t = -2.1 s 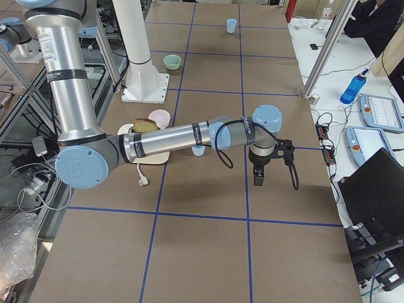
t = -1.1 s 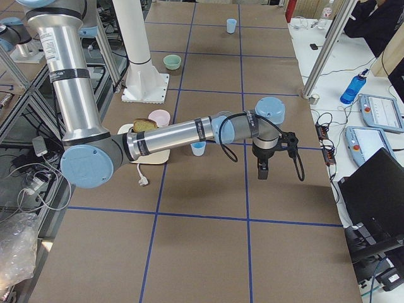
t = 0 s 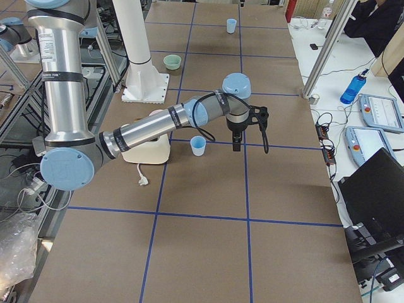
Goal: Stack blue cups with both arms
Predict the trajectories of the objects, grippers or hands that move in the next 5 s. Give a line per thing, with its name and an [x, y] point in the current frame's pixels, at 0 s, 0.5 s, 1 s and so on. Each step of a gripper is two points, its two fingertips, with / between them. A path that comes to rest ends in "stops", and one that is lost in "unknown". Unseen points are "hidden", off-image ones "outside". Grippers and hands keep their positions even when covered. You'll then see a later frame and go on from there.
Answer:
robot's left gripper: [243, 1]/[241, 5] [240, 7]/[238, 12] [238, 10]/[237, 15] [236, 12]/[235, 17] [234, 13]/[232, 18] [232, 14]/[230, 19] [232, 15]/[230, 20] [232, 16]/[231, 20] [232, 19]/[231, 21] [232, 20]/[231, 21] [236, 21]/[235, 21]
robot's right gripper: [238, 130]/[237, 149] [224, 127]/[222, 144] [224, 132]/[222, 149] stops

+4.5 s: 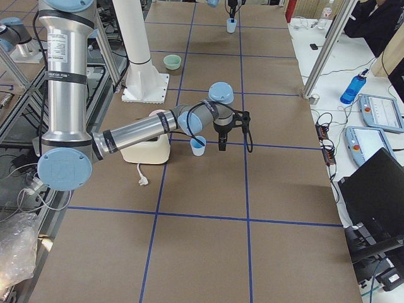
light blue cup: [231, 26] [238, 25] [241, 31] [243, 40] [243, 46] [242, 49] [239, 54] [234, 60] [232, 62] [232, 62] [229, 66]
robot's left gripper: [232, 20]/[232, 21] [236, 21]/[236, 21] [243, 24]/[243, 24] [243, 35]/[243, 36] [241, 41]/[241, 41] [240, 43]/[240, 44] [236, 52]/[237, 52] [230, 57]/[230, 57] stops
robot's right gripper: [225, 132]/[223, 149] [225, 131]/[223, 148] [216, 137]/[216, 153] [209, 139]/[209, 154] [204, 139]/[204, 154] [201, 140]/[202, 156] [200, 142]/[200, 157] [198, 141]/[199, 156] [197, 144]/[197, 156] [198, 146]/[198, 156] [200, 148]/[200, 151]

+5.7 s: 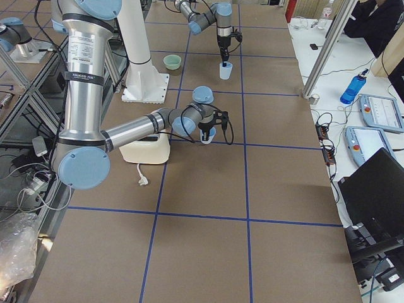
light blue cup: [208, 134] [216, 125] [224, 116] [227, 113] [227, 114] [228, 114] [229, 114] [232, 107] [235, 97] [234, 85] [231, 74]
light blue cup: [225, 71] hidden hidden hidden hidden hidden hidden hidden [218, 85] stops
robot's left gripper: [223, 66]/[223, 66] [221, 73]/[221, 73] [220, 76]/[220, 77] [219, 78]/[219, 78] [217, 79]/[217, 79] [217, 79]/[217, 79] [216, 78]/[217, 81] [217, 69]/[218, 76] [230, 48]/[230, 54] [243, 24]/[242, 29] [248, 7]/[246, 13]
robot's right gripper: [208, 138]/[208, 138] [220, 123]/[220, 124] [225, 116]/[225, 117] [226, 116]/[226, 116] [227, 116]/[227, 117] [227, 117]/[227, 117] [228, 117]/[228, 117] [231, 111]/[230, 111] [234, 98]/[234, 98] [232, 87]/[232, 87] [229, 75]/[229, 76]

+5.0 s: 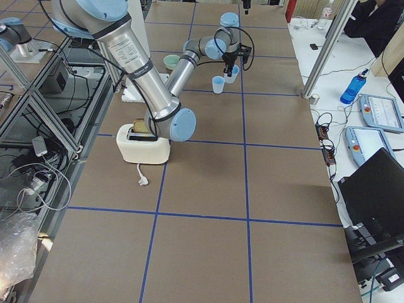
light blue cup: [232, 74] [229, 69] [226, 69] [224, 72] [222, 72] [221, 73] [220, 73] [220, 74] [219, 76] [219, 80] [218, 83]
robot's left gripper: [248, 8]/[246, 13] outside/[245, 6] outside/[241, 5] stops
robot's right gripper: [229, 76]/[229, 76] [226, 70]/[226, 70] [224, 70]/[224, 71] [222, 74]/[221, 74] [219, 74]/[219, 74] [218, 74]/[218, 75] [218, 75]/[217, 75] [217, 75]/[217, 76] [217, 76]/[217, 76] [218, 74]/[217, 77] [223, 69]/[219, 79]

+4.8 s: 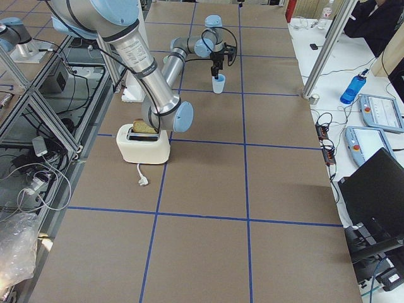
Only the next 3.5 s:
robot's right gripper: [221, 70]/[217, 79] [236, 74]/[234, 85] [259, 91]/[260, 104] [263, 121]/[267, 137] [248, 155]/[253, 174] [243, 161]/[247, 180] stops

